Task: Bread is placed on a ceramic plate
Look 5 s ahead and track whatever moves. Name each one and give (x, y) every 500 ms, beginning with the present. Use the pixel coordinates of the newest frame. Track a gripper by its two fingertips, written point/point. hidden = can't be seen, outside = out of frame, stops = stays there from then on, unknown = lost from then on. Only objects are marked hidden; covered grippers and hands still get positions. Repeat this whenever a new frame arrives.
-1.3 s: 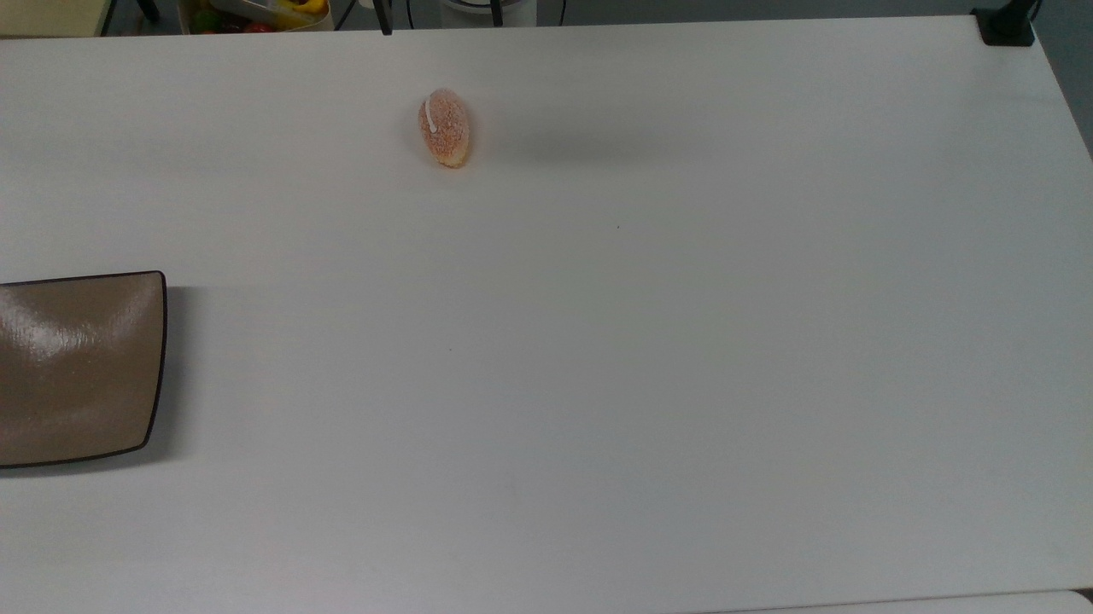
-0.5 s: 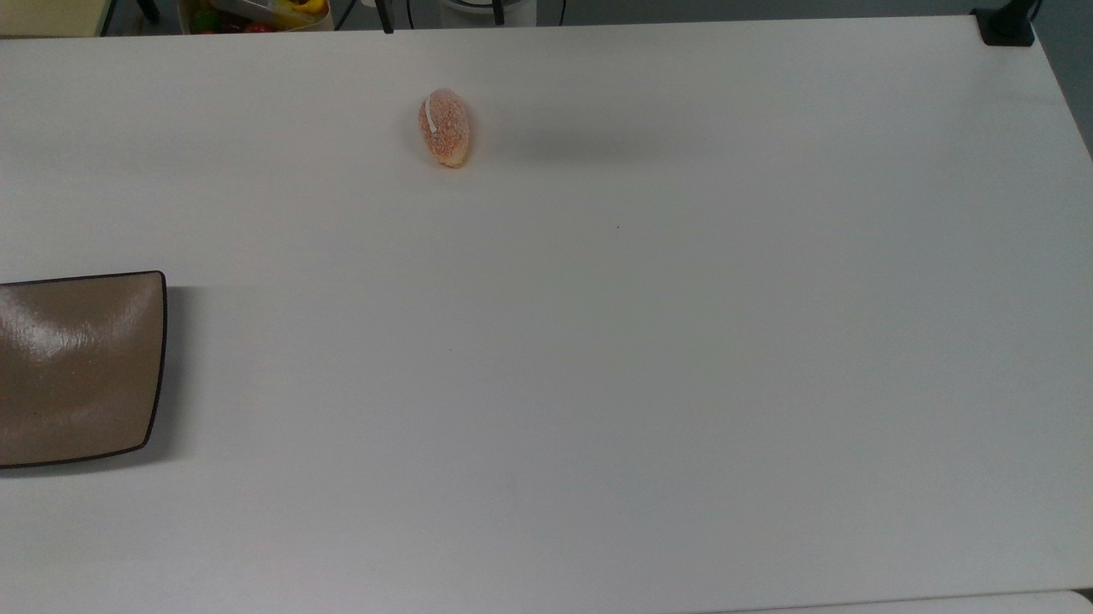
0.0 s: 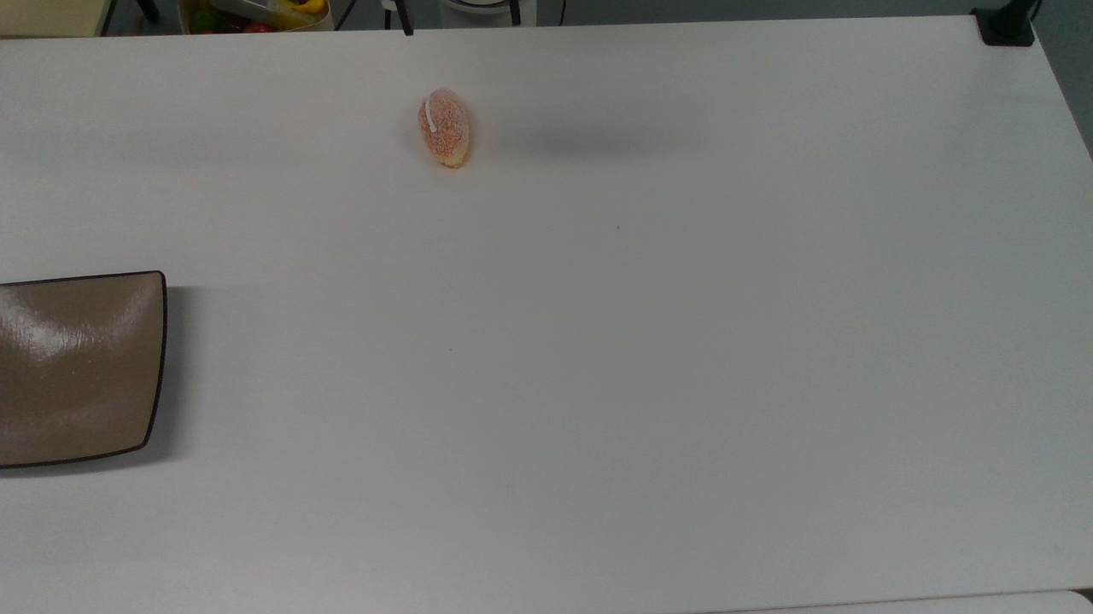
sugared bread roll: (446, 128) (446, 128) (446, 128) (446, 128) (446, 128) (446, 128) (442, 129) (438, 130) (427, 130) (375, 124) (262, 151)
gripper: (413, 27)/(510, 17) (439, 18)/(526, 4) (434, 27)/(509, 14) (414, 63)/(484, 52) (408, 93)/(475, 83) (399, 120)/(465, 110) (404, 129)/(464, 120) (422, 131)/(447, 127) (417, 127)/(433, 125) (368, 124)/(386, 123) (258, 145)/(280, 144)

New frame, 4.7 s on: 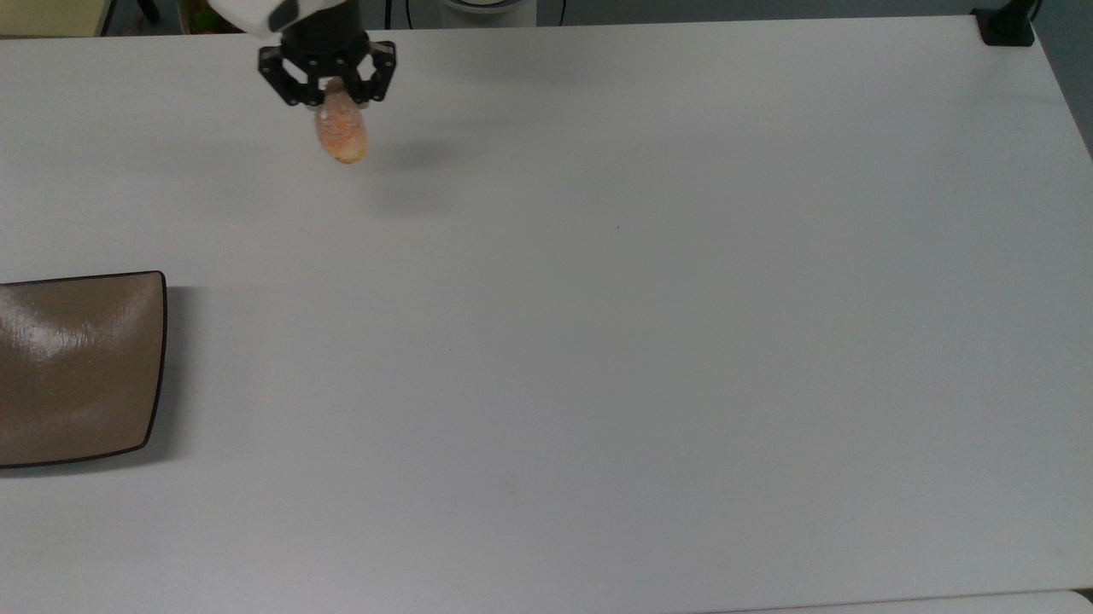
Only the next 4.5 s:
sugared bread roll: (340, 121) (209, 173) (104, 241) (63, 305) (44, 345) (44, 373) (56, 377) stops
gripper: (330, 125)/(350, 124) (208, 173)/(231, 173) (105, 242)/(129, 244) (60, 315)/(84, 319) (37, 362)/(66, 367) (12, 351)/(98, 367) outside/(88, 359) (64, 227)/(160, 244) (230, 36)/(317, 50) outside

